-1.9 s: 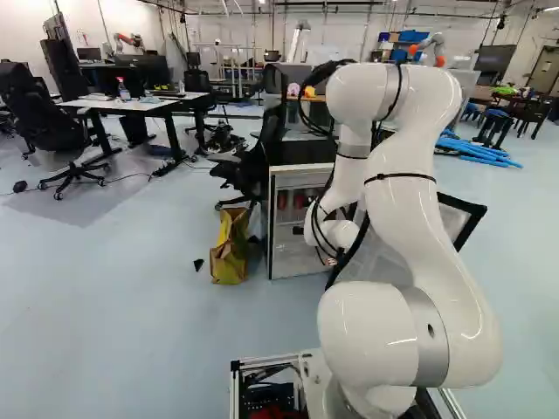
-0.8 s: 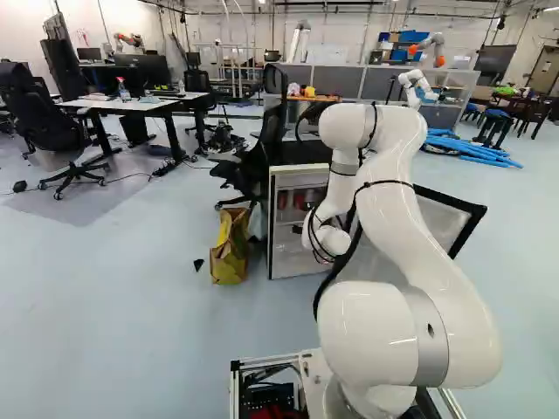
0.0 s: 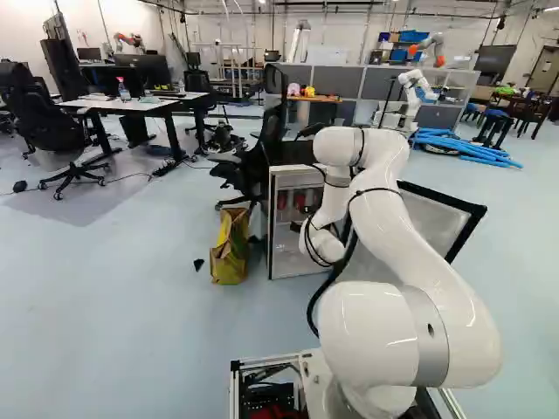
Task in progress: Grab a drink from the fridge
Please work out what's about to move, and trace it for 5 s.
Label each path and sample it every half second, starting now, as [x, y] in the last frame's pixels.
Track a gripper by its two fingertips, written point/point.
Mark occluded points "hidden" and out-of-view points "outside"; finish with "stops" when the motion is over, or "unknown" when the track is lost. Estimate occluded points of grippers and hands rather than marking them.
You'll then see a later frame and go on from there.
robot's right gripper: [293, 223]/[318, 222] [292, 219]/[317, 218] [292, 215]/[315, 214] [291, 213]/[314, 212] [290, 211]/[313, 210] [290, 210]/[313, 208] [289, 209]/[312, 208] [290, 209]/[311, 208] stops

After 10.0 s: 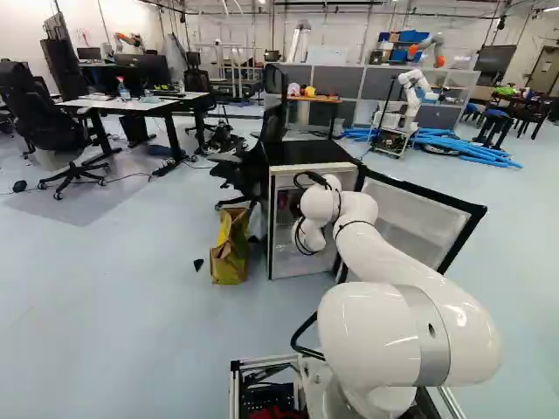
red soda can: [300, 200] [300, 200] [300, 200] [300, 200] [300, 201] [300, 203] [299, 204] [299, 204] [300, 206] [300, 210] [302, 211]

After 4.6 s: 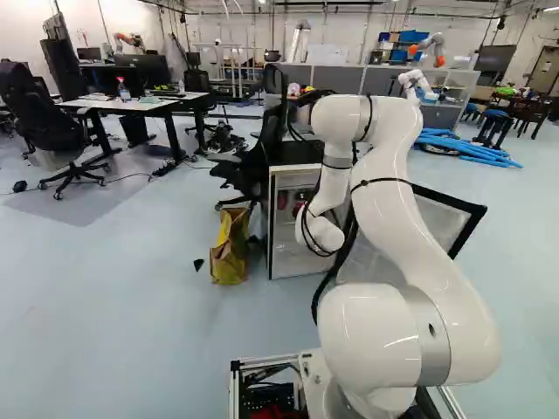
red soda can: [300, 210] [302, 212] [305, 210] [308, 205] [309, 197] [310, 189] [311, 181] [312, 174] [312, 165] [307, 154] [300, 146]
robot's right gripper: [295, 209]/[304, 208] [296, 210]/[306, 209] [300, 210]/[311, 210] [301, 204]/[312, 203] [302, 197]/[313, 196] [303, 189]/[314, 188] [303, 179]/[314, 178] [304, 170]/[315, 170] [303, 160]/[315, 159] [300, 149]/[311, 148] [292, 139]/[302, 138]

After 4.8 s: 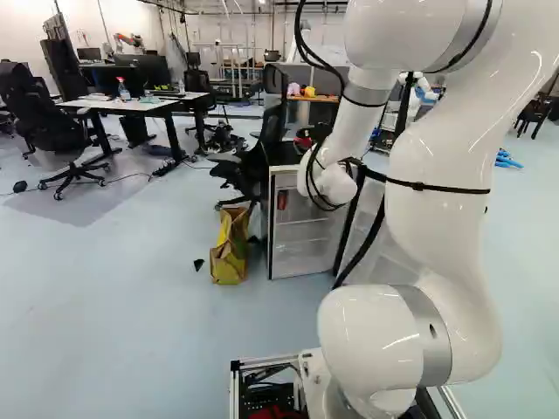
red soda can: [303, 148] [296, 144] [291, 144] stops
robot's right gripper: [295, 141]/[306, 140] [287, 137]/[297, 136] [283, 137]/[293, 136] [282, 139]/[291, 138] [281, 142]/[290, 140] [280, 142]/[290, 141] [274, 145]/[299, 141] [275, 148]/[301, 144] [278, 147]/[306, 144] [287, 145]/[317, 142] [299, 151]/[330, 148]

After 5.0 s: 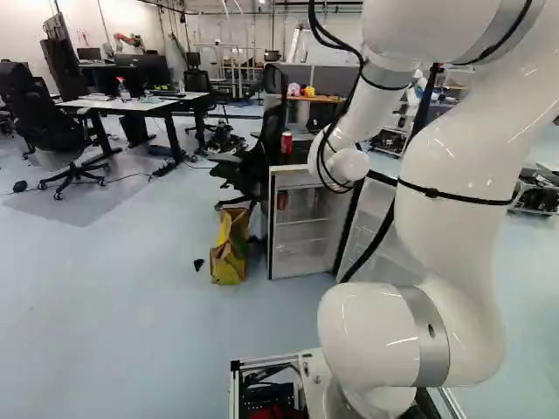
robot's right gripper: [299, 151]/[330, 148] [314, 157]/[346, 156] [330, 163]/[364, 163] [343, 168]/[378, 169] [356, 171]/[393, 174] [369, 166]/[407, 170] [380, 163]/[419, 167] [389, 164]/[428, 169] [396, 167]/[436, 172] [403, 168]/[442, 173] [408, 168]/[447, 174]

